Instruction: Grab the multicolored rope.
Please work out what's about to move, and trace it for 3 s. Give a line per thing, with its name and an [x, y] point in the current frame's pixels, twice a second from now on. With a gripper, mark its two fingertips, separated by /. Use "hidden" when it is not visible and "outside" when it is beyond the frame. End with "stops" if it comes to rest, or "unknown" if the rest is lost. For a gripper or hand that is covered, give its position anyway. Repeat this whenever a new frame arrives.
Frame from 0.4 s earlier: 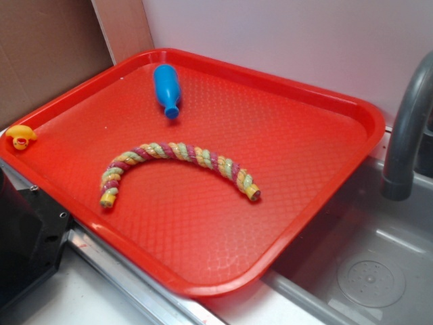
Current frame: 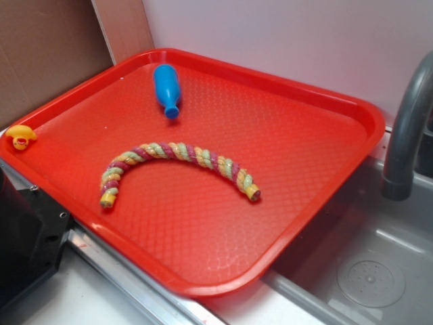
multicolored rope: [173, 153] [173, 153] [173, 153] [170, 153] [165, 153] [160, 131] [160, 85]
robot's right gripper: outside [58, 59]/[81, 74] [109, 133]/[131, 157] [116, 150]/[135, 173] [117, 159]/[126, 170] [110, 136]/[118, 145] [90, 27]/[101, 30]

